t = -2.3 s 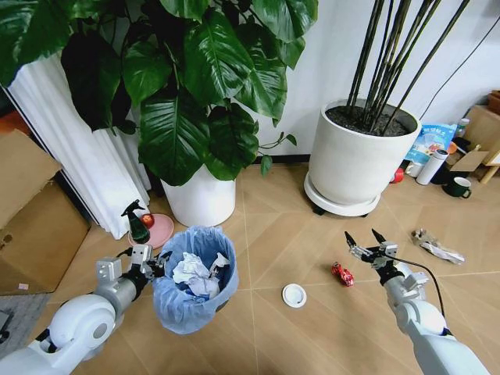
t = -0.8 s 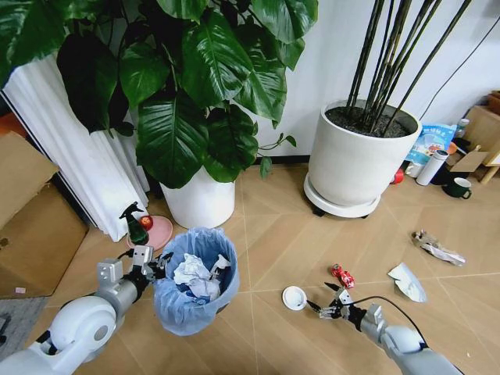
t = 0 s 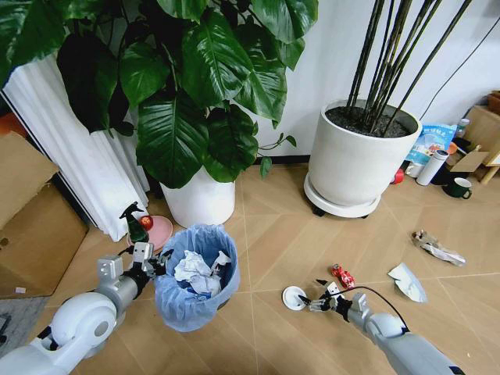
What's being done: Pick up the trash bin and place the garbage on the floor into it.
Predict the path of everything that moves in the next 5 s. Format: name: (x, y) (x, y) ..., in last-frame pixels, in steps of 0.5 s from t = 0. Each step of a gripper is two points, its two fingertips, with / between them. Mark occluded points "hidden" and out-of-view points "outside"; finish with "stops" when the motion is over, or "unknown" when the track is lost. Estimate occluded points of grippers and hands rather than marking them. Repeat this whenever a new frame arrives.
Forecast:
trash bin with blue liner: (197, 278) (197, 277) (197, 277) (196, 278) (195, 281) (205, 280) (237, 272) (246, 273) (237, 273) (227, 273) (218, 273)
white round cup lid: (295, 297) (295, 296) (295, 295) (295, 294) (300, 277) (301, 233) (265, 218) (251, 260) (241, 267) (229, 264) (220, 261)
robot's left gripper: (171, 252)/(171, 252) (171, 250)/(171, 250) (171, 251)/(171, 251) (171, 251)/(171, 251) (170, 253)/(170, 253) (181, 252)/(181, 252) (221, 242)/(221, 242) (226, 245)/(226, 245) (214, 242)/(214, 242) (201, 241)/(202, 241) (196, 246)/(196, 247)
robot's right gripper: (315, 281)/(300, 295) (307, 285)/(298, 295) (302, 288)/(299, 291) (300, 290)/(300, 290) (304, 280)/(304, 280) (307, 221)/(307, 221) (270, 201)/(270, 201) (260, 227)/(259, 233) (293, 208)/(284, 224) (360, 242)/(341, 256) (363, 266)/(346, 280)

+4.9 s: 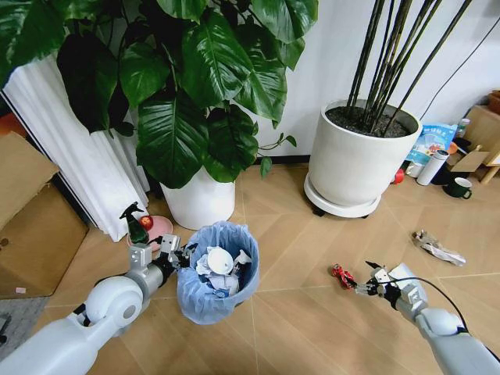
trash bin with blue liner: (218, 273) (218, 272) (219, 271) (218, 270) (218, 269) (226, 268) (239, 267) (252, 266) (249, 262) (234, 260) (222, 267)
white round cup lid: (220, 261) (220, 260) (220, 260) (220, 258) (220, 257) (228, 255) (241, 254) (253, 253) (251, 249) (235, 247) (224, 252)
crushed red can: (343, 276) (343, 276) (343, 276) (342, 275) (344, 271) (329, 270) (301, 270) (274, 270) (265, 269) (257, 266) (246, 270)
robot's left gripper: (195, 246)/(196, 246) (196, 245)/(196, 245) (195, 245)/(196, 245) (195, 245)/(195, 245) (195, 243)/(195, 243) (197, 246)/(197, 246) (229, 245)/(229, 245) (238, 238)/(238, 238) (230, 234)/(230, 234) (210, 232)/(210, 232) (198, 240)/(198, 240)
robot's right gripper: (364, 264)/(347, 277) (357, 271)/(340, 284) (348, 267)/(331, 278) (340, 264)/(329, 270) (338, 269)/(334, 271) (331, 239)/(328, 242) (273, 205)/(271, 211) (259, 223)/(257, 237) (294, 204)/(284, 226) (372, 212)/(350, 221) (416, 243)/(389, 246)

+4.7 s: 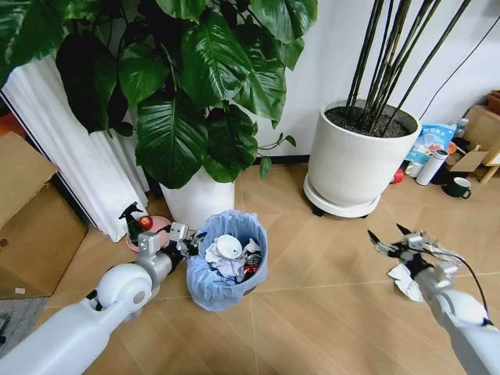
trash bin with blue liner: (227, 260) (218, 270) (210, 274) stops
white round cup lid: (229, 247) (220, 255) (211, 259) stops
crushed red can: (252, 265) (243, 272) (235, 276) (235, 277) (237, 278) (238, 277) (238, 275) (237, 279) stops
light blue face mask: (408, 282) (408, 282) (407, 282) (397, 284) (373, 286) (344, 296) (330, 309) (330, 309) (330, 309) (330, 309) (331, 313)
crumpled brown and white paper: (437, 248) (437, 248) (437, 248) (428, 249) (407, 251) (383, 258) (372, 266) stops
robot's left gripper: (204, 234)/(204, 234) (195, 243)/(195, 243) (185, 249)/(185, 249) stops
robot's right gripper: (395, 225)/(370, 231) (420, 252)/(394, 255) (422, 257)/(396, 261) (422, 257)/(396, 261) (420, 259)/(394, 262) (418, 258)/(393, 262) (417, 257)/(391, 261) (377, 280)/(357, 289) (357, 307)/(339, 319) (344, 307)/(337, 312) (340, 311)/(340, 311)

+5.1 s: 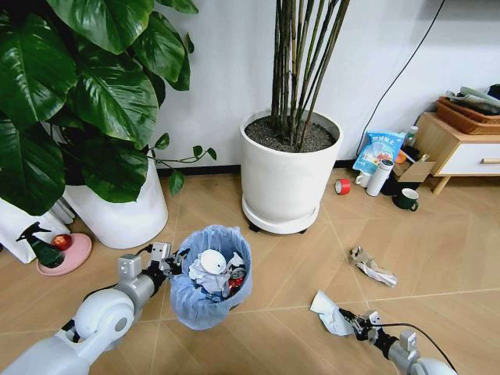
trash bin with blue liner: (211, 277) (212, 282) (229, 280) (245, 278) (263, 274) (276, 269) (270, 269) (255, 266) (251, 263) (243, 262) (236, 264)
white round cup lid: (213, 262) (215, 266) (231, 265) (247, 264) (264, 261) (274, 255) (270, 255) (254, 252) (251, 250) (243, 248) (236, 250)
crushed red can: (236, 279) (238, 284) (253, 284) (268, 285) (284, 284) (295, 280) (289, 281) (273, 277) (271, 273) (263, 272) (256, 273)
light blue face mask: (331, 314) (337, 312) (333, 279) (328, 247) (316, 231) (286, 258) (277, 267) (262, 265) (259, 262) (251, 260) (244, 262)
robot's left gripper: (187, 251)/(187, 251) (189, 256)/(189, 256) (192, 258)/(192, 259) (209, 258)/(209, 258) (246, 245)/(246, 245) (257, 240)/(257, 240) (253, 242)/(254, 242) (233, 238)/(234, 238) (230, 236)/(230, 237) (222, 236)/(222, 236) (214, 237)/(214, 237)
robot's right gripper: (340, 311)/(340, 311) (346, 304)/(345, 304) (348, 295)/(348, 295) (350, 255)/(350, 255) (333, 215)/(333, 215) (302, 238)/(302, 241) (316, 220)/(309, 236) (380, 236)/(364, 253) (396, 252)/(381, 271) (398, 266)/(384, 284) (394, 259)/(379, 276)

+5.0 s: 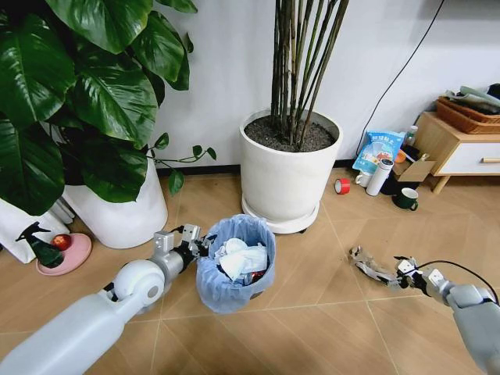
trash bin with blue liner: (236, 264) (228, 267) (227, 268) (225, 270) (224, 269) (226, 270) (233, 271) (258, 270) (274, 267) (276, 264) (267, 261)
white round cup lid: (236, 250) (229, 252) (227, 253) (225, 255) (225, 254) (226, 256) (233, 257) (257, 257) (273, 254) (276, 251) (266, 249)
crushed red can: (256, 273) (249, 277) (247, 278) (245, 280) (245, 279) (246, 281) (253, 282) (276, 282) (293, 279) (296, 276) (285, 273)
light blue face mask: (244, 262) (236, 265) (234, 266) (233, 268) (232, 268) (233, 269) (240, 270) (264, 270) (281, 268) (285, 264) (277, 261)
crumpled brown and white paper: (372, 266) (372, 266) (372, 266) (370, 266) (371, 266) (372, 263) (365, 248) (349, 219) (322, 209) (290, 222) (271, 235)
robot's left gripper: (214, 237)/(214, 237) (207, 241)/(207, 241) (205, 242)/(205, 242) (203, 243)/(203, 243) (203, 243)/(203, 243) (205, 243)/(205, 243) (212, 245)/(212, 245) (237, 245)/(237, 245) (256, 238)/(256, 238) (268, 236)/(268, 236) (263, 234)/(264, 234)
robot's right gripper: (394, 259)/(379, 276) (390, 264)/(376, 280) (387, 268)/(373, 284) (382, 273)/(373, 281) (384, 279)/(384, 279) (386, 273)/(386, 273) (377, 256)/(377, 256) (365, 227)/(365, 227) (339, 221)/(339, 221) (301, 231)/(301, 231) (301, 234)/(301, 245)

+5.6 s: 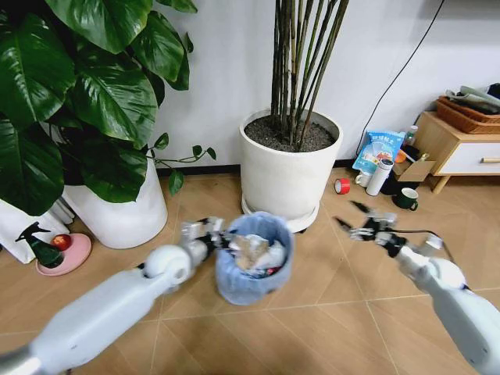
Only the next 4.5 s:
trash bin with blue liner: (255, 258) (185, 273) (154, 288) (138, 295) (137, 309) (132, 310) (132, 306) (133, 303) (133, 300) (134, 298)
white round cup lid: (255, 245) (187, 257) (156, 269) (140, 275) (137, 288) (133, 289) (132, 286) (133, 283) (133, 280) (134, 277)
crushed red can: (273, 269) (209, 278) (181, 290) (168, 294) (167, 306) (164, 307) (163, 303) (164, 299) (165, 297) (166, 295)
light blue face mask: (267, 257) (202, 269) (172, 281) (158, 286) (157, 298) (154, 298) (153, 295) (154, 291) (155, 289) (155, 286)
crumpled brown and white paper: (248, 252) (179, 265) (148, 283) (132, 293) (130, 308) (125, 310) (124, 306) (125, 303) (126, 300) (127, 298)
robot's left gripper: (228, 232)/(228, 232) (164, 245)/(164, 245) (125, 268)/(125, 268) (112, 269)/(112, 269) (106, 288)/(106, 288) (99, 294)/(99, 294) (99, 289)/(100, 289) (99, 284)/(99, 284) (100, 281)/(100, 281) (101, 276)/(102, 276)
robot's right gripper: (359, 203)/(344, 216) (444, 243)/(414, 246) (459, 292)/(426, 291) (440, 278)/(410, 281) (426, 249)/(398, 255) (424, 246)/(396, 252) (425, 250)/(397, 257) stops

